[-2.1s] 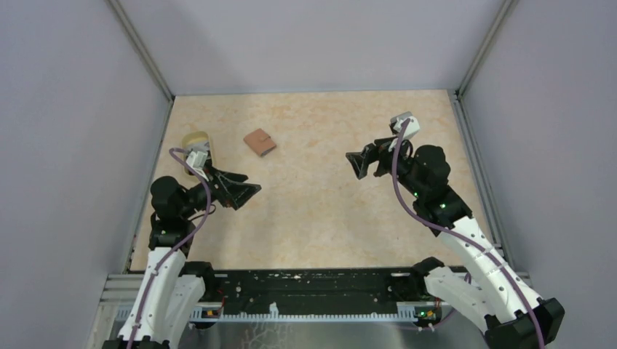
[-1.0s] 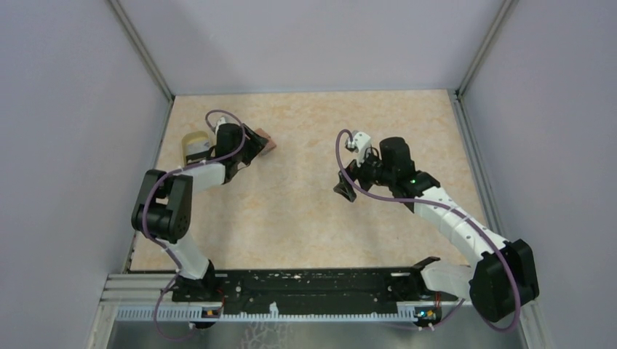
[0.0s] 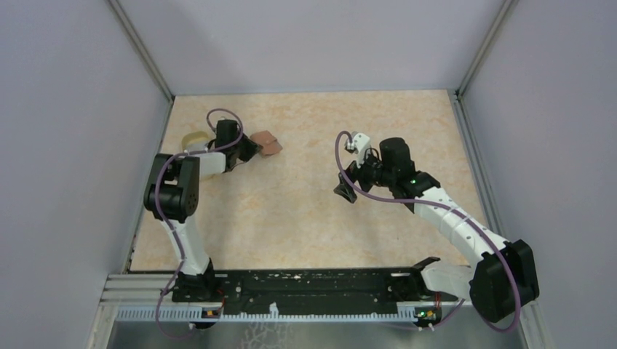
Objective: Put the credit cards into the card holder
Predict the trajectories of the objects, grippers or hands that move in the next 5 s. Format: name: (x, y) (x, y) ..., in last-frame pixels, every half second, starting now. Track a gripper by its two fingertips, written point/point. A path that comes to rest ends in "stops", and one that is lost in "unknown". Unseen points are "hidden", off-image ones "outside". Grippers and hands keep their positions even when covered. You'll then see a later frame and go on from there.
brown card holder: (266, 144) (312, 204) (318, 210) (324, 216) (327, 219) (328, 219) (328, 217) (327, 216) stops
robot's left gripper: (261, 148)/(261, 148) (304, 204)/(304, 204) (319, 218)/(319, 218) (321, 220)/(321, 220) (320, 220)/(320, 220) (318, 220)/(318, 220) (314, 222)/(323, 218) (303, 224)/(323, 225) (317, 217)/(338, 210) (316, 218)/(328, 214) (300, 222)/(313, 220)
robot's right gripper: (335, 189)/(351, 169) (331, 212)/(334, 192) (327, 222)/(327, 211) (326, 222)/(328, 212) (326, 213)/(326, 212) (335, 202)/(335, 202) stops

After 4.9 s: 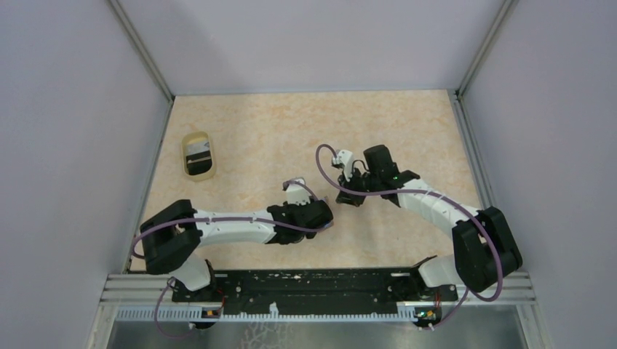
robot's left gripper: (304, 220)/(316, 218) (291, 226)/(304, 226) (285, 229)/(296, 229) (294, 228)/(297, 228) (303, 231)/(303, 231) (306, 232)/(306, 232) (307, 234)/(307, 234) (310, 232)/(311, 232) (311, 232)/(311, 232) (308, 229)/(311, 230) (319, 227)/(320, 227)
robot's right gripper: (337, 199)/(337, 199) (341, 198)/(342, 198) (342, 208)/(349, 199) (331, 208)/(334, 201) (333, 211)/(338, 207) (336, 210)/(342, 207) (330, 208)/(334, 205) (325, 215)/(328, 213) (334, 208)/(338, 204) (335, 202)/(338, 197) (335, 216)/(336, 215)

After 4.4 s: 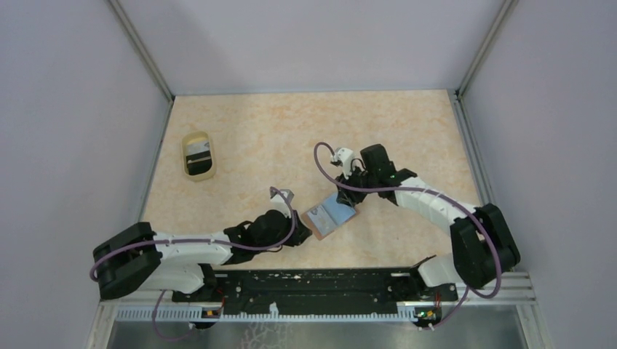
beige oval tray: (199, 156) (199, 156) (199, 156) (199, 156) (199, 156) (213, 162) (233, 171) (245, 178) (246, 178) (248, 183) (249, 184)
black credit card: (200, 164) (200, 164) (200, 164) (200, 164) (200, 164) (215, 170) (236, 179) (249, 184) (250, 185) (252, 190) (253, 192)
robot's left gripper: (308, 231)/(311, 231) (320, 228)/(321, 228) (279, 181)/(293, 180) (217, 149)/(235, 144) (206, 163)/(222, 160) (233, 170)/(242, 166) (260, 177)/(269, 172) (244, 168)/(257, 172) (248, 177)/(258, 183) (254, 183)/(261, 186) (257, 181)/(263, 183)
robot's right gripper: (337, 200)/(342, 194) (335, 217)/(336, 216) (333, 205)/(334, 201) (334, 206)/(336, 202) (334, 212)/(335, 208) (334, 213)/(336, 209) stops

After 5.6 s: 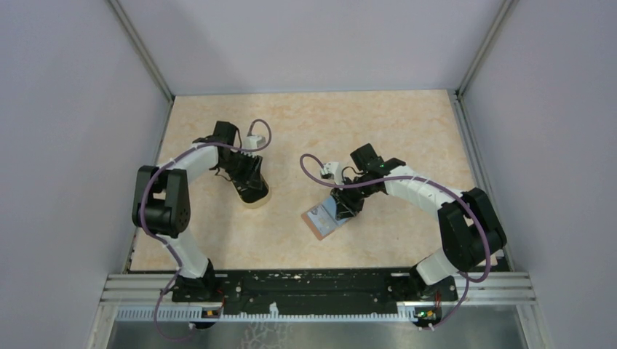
black credit card: (253, 192) (255, 195) (256, 196) (254, 192) (248, 186) (247, 186) (254, 181) (273, 186) (296, 194) (312, 198) (315, 195)
robot's left gripper: (255, 185)/(262, 188) (260, 185)/(265, 187) (264, 191)/(268, 193) (260, 190)/(260, 190) (252, 183)/(252, 183) (244, 178)/(244, 178) (244, 176)/(244, 176) (278, 191)/(278, 191) (297, 190)/(297, 190) (309, 191)/(309, 191) (313, 189)/(313, 189)
robot's right gripper: (336, 218)/(337, 214) (336, 218)/(337, 214) (336, 218)/(337, 214) (336, 218)/(337, 214) (335, 219)/(337, 214) (334, 218)/(335, 214) (330, 219)/(331, 214) (315, 210)/(318, 200) (312, 204)/(315, 199) stops

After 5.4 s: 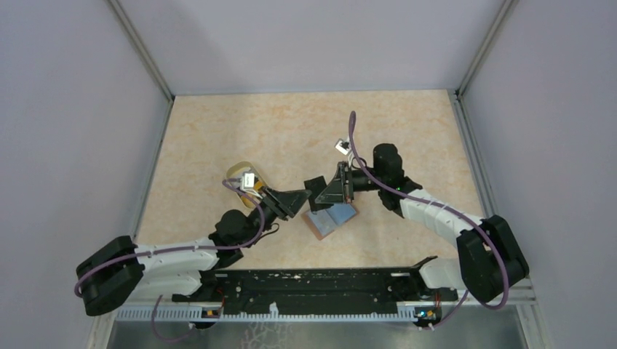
black credit card: (318, 193) (319, 203) (322, 210) (321, 204) stops
robot's left gripper: (307, 191)/(311, 191) (310, 201)/(315, 205) (317, 205)/(317, 205) (319, 200)/(319, 200) (317, 198)/(318, 199) (317, 206)/(319, 210) (319, 208)/(319, 210) (319, 209)/(319, 209) (321, 211)/(321, 212) (316, 216)/(318, 222) (319, 219)/(320, 223)
robot's right gripper: (315, 199)/(315, 199) (316, 211)/(316, 211) (317, 217)/(315, 213) (316, 214)/(317, 206) (318, 212)/(318, 212) (316, 214)/(316, 214) (317, 217)/(317, 217) (318, 220)/(318, 214) (320, 215)/(320, 215) stops

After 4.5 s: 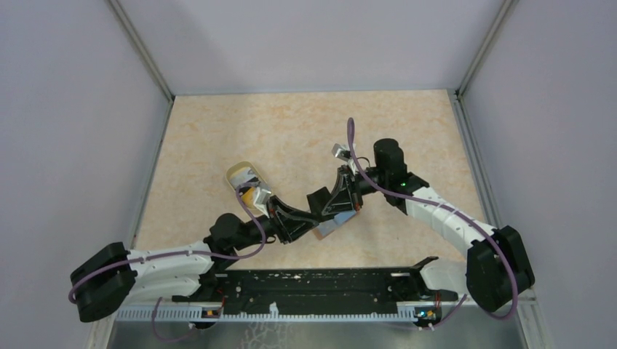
black credit card: (322, 203) (321, 203) (321, 203) (321, 204) (321, 205) (322, 204) (318, 201) (314, 197) (294, 175) (265, 170) (255, 173)
robot's left gripper: (316, 217)/(318, 222) (319, 219)/(320, 222) (319, 219)/(319, 219) (313, 215)/(313, 215) (313, 216)/(313, 216) (312, 214)/(315, 220) (316, 207)/(317, 210) (315, 206)/(315, 206) (269, 177)/(279, 182) (245, 188)/(254, 186) (241, 186)/(247, 184)
robot's right gripper: (321, 211)/(321, 211) (321, 211)/(321, 211) (320, 211)/(320, 211) (319, 212)/(319, 212) (320, 213)/(320, 213) (320, 213)/(320, 213) (320, 214)/(320, 214) (319, 215)/(319, 215) (293, 180)/(293, 180) (263, 179)/(263, 179) (256, 181)/(256, 181)

